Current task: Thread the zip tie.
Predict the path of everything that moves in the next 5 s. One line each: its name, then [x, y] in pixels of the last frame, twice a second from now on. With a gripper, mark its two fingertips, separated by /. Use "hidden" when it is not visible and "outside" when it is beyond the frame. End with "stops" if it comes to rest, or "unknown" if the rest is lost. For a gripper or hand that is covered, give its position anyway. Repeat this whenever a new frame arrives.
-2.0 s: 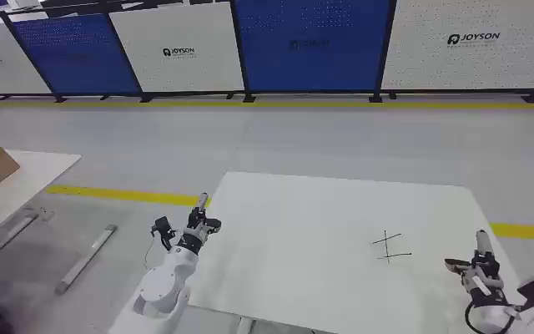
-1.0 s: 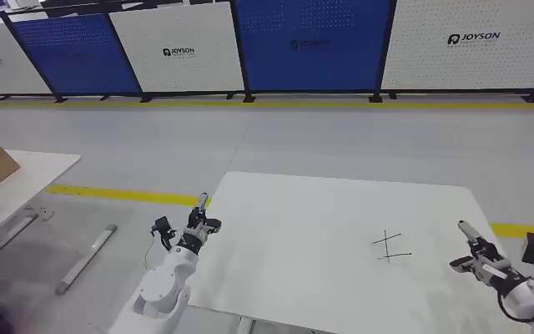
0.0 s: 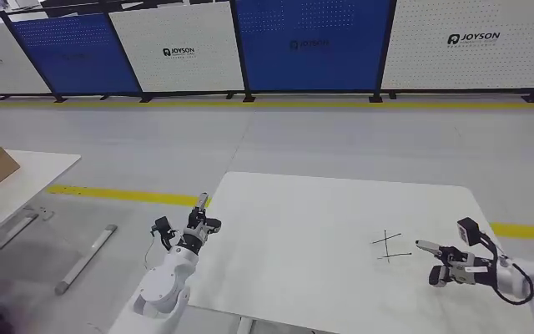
black zip tie: [395, 256] [395, 256] [395, 256] [395, 256] [395, 256] [395, 256] [396, 256] [399, 256] [400, 253] [393, 256] [381, 252]
robot's left gripper: [214, 219]/[204, 191] [214, 219]/[204, 191] [214, 219]/[204, 191] [214, 219]/[204, 191] [214, 219]/[204, 191] [214, 219]/[204, 191] [214, 219]/[204, 191] [214, 219]/[204, 191] [214, 219]/[204, 191] [214, 215]/[203, 188] [265, 233]/[265, 207]
robot's right gripper: [417, 242]/[428, 277] [421, 232]/[430, 265] [410, 226]/[426, 260] [402, 229]/[421, 260] [403, 237]/[416, 256] [406, 246]/[414, 257] [405, 248]/[411, 255] [408, 249]/[409, 249] [415, 245]/[415, 245] [406, 248]/[406, 249] [390, 244]/[390, 244]

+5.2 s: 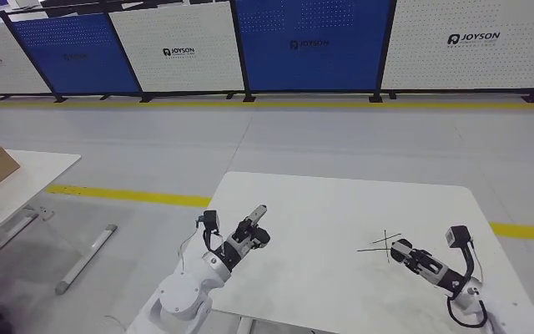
black zip tie: [376, 250] [358, 250] [350, 246] [344, 245] [338, 246] [337, 246] [337, 246] [337, 246] [337, 246] [331, 246] [321, 245]
robot's left gripper: [264, 230]/[264, 204] [297, 256]/[303, 226] [315, 263]/[326, 232] [333, 264]/[340, 239] [333, 250]/[343, 230] [334, 251]/[341, 230] [344, 241]/[345, 238] [342, 249]/[347, 236] [345, 241]/[345, 241] [335, 239]/[335, 238] [329, 240]/[329, 240]
robot's right gripper: [390, 244]/[390, 244] [374, 243]/[374, 244] [363, 243]/[363, 243] [352, 242]/[352, 242] [352, 242]/[352, 242] [352, 242]/[352, 242] [352, 242]/[352, 242] [352, 242]/[352, 242] [352, 242]/[352, 242] [374, 240]/[366, 250] [387, 237]/[376, 253]

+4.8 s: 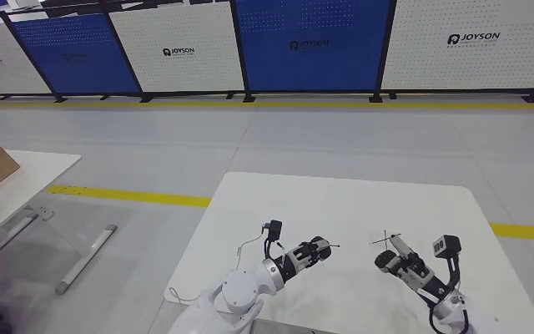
robot's right gripper: [392, 237]/[377, 255] [385, 231]/[396, 246] [376, 228]/[403, 244] [380, 246]/[413, 246] [376, 242]/[410, 242] [371, 240]/[403, 243] [376, 243]/[394, 246] [377, 244]/[391, 248] [380, 248]/[389, 251] [382, 248]/[388, 250] [383, 243]/[384, 243]

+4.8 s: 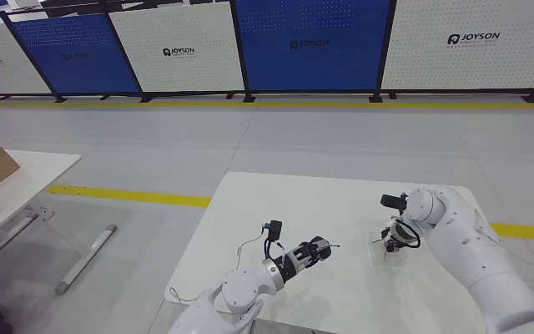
black zip tie: [321, 245] [321, 245] [321, 245] [323, 244] [332, 248] [334, 250] [335, 248] [340, 245] [344, 244] stops
black zip tie: [388, 243] [394, 242] [401, 240] [395, 235] [392, 236] [404, 244] [406, 250] [403, 250] [399, 251] [391, 252] [393, 248]
robot's left gripper: [329, 240]/[329, 240] [329, 240]/[329, 240] [329, 240]/[329, 240] [329, 238]/[329, 238] [342, 245]/[342, 245] [342, 245]/[342, 245] [343, 244]/[343, 244] [348, 240]/[349, 240] [352, 239]/[352, 239] stops
robot's right gripper: [384, 246]/[384, 246] [386, 246]/[387, 246] [399, 241]/[400, 241] [391, 234]/[392, 234] [388, 235]/[388, 235] [397, 237]/[397, 237] [400, 246]/[400, 246] [397, 245]/[398, 245] [393, 245]/[393, 245] [386, 246]/[387, 246] [388, 241]/[388, 241]

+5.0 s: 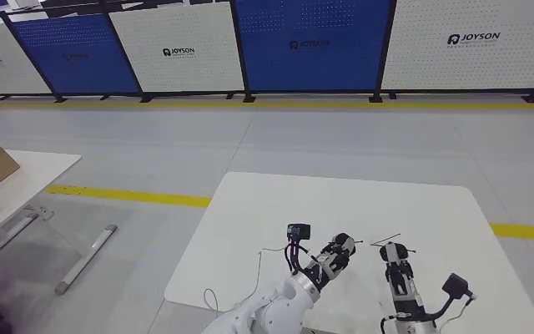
black zip tie: [393, 248] [387, 244] [387, 243] [387, 243] [385, 243] [384, 244] stops
robot's right gripper: [388, 241]/[388, 241] [381, 238]/[382, 238] [382, 239]/[382, 239] [382, 237]/[382, 237] [377, 238]/[377, 238] [382, 241]/[382, 241] [376, 237]/[376, 237] stops

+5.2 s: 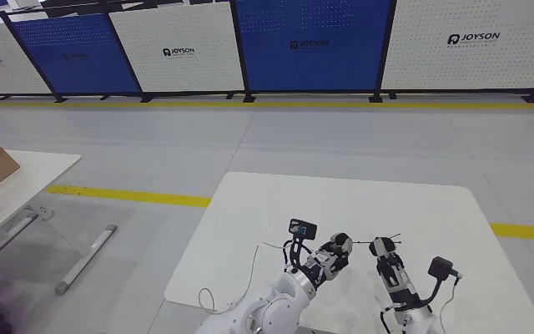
robot's left gripper: [353, 238]/[353, 238] [353, 238]/[353, 238] [353, 238]/[353, 238] [353, 238]/[353, 238] [353, 238]/[353, 238] [354, 239]/[355, 239] [350, 233]/[351, 233] [352, 232]/[353, 232] [352, 231]/[352, 231] [350, 232]/[350, 232] [340, 230]/[360, 233]

